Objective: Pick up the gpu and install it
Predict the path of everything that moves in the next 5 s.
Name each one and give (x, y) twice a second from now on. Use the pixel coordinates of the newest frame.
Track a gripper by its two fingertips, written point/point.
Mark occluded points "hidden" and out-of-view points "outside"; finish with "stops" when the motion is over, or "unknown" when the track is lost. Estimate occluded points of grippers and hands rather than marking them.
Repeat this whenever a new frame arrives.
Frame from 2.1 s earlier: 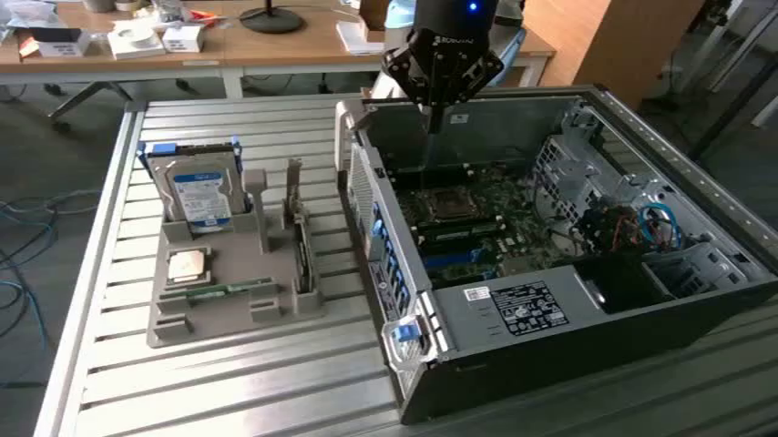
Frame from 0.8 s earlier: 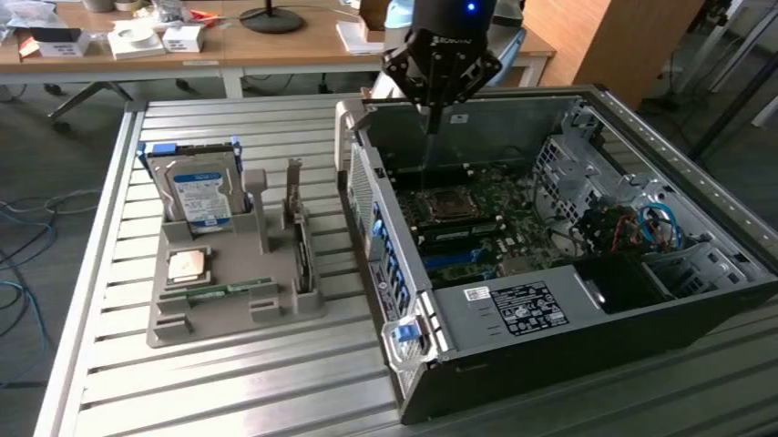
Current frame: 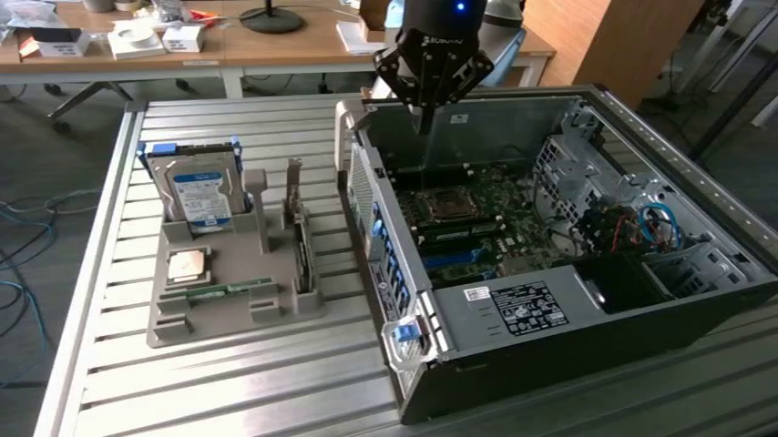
gripper: (420, 129)/(420, 129) (414, 130)/(413, 130) (407, 131)/(407, 131) (400, 131)/(399, 131) (390, 132)/(390, 132) (381, 133)/(380, 133) (372, 134)/(372, 134) (364, 135)/(363, 135) (356, 136)/(355, 136) (347, 137)/(347, 137) (339, 138)/(338, 138)

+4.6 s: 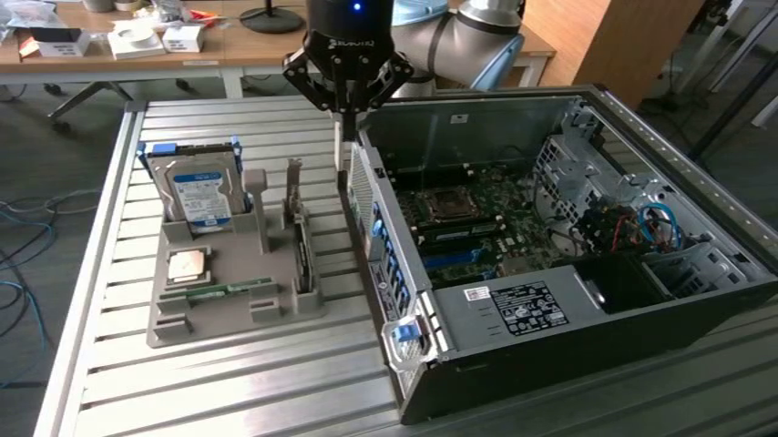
gripper: (346, 137)/(345, 137) (337, 138)/(336, 138) (327, 140)/(326, 140) (318, 141)/(318, 141) (311, 142)/(310, 142) (302, 143)/(302, 143) stops

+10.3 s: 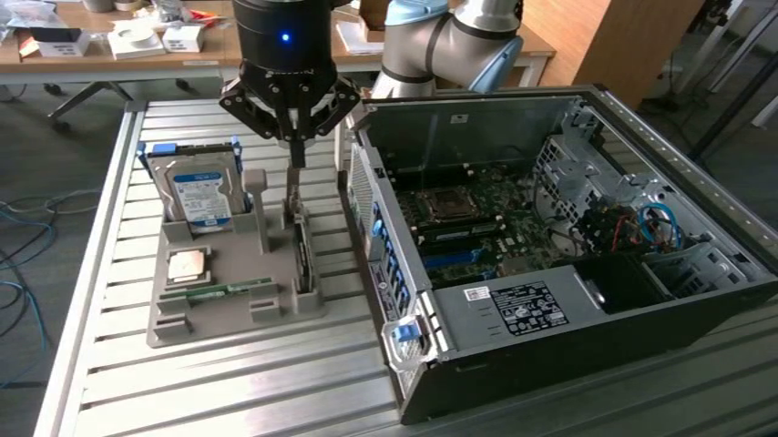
gripper: (298, 164)/(297, 164) (307, 164)/(288, 165) (315, 162)/(280, 165) (315, 162)/(280, 165) (315, 166)/(280, 169) (315, 171)/(281, 174) (316, 176)/(281, 178) (316, 179)/(282, 182) (316, 183)/(282, 186) (316, 187)/(282, 189) (316, 189)/(283, 192)

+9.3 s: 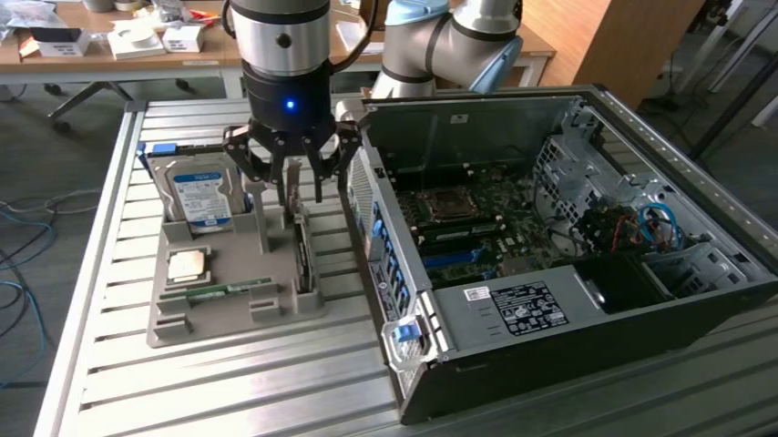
gripper: (316, 199)/(284, 202) (316, 199)/(284, 201) (316, 199)/(284, 202) (317, 201)/(284, 204) (317, 206)/(285, 209) (317, 209)/(285, 211) (317, 209)/(285, 212) (317, 209)/(285, 212) (317, 210)/(285, 213) (317, 214)/(286, 216) (317, 217)/(286, 220)

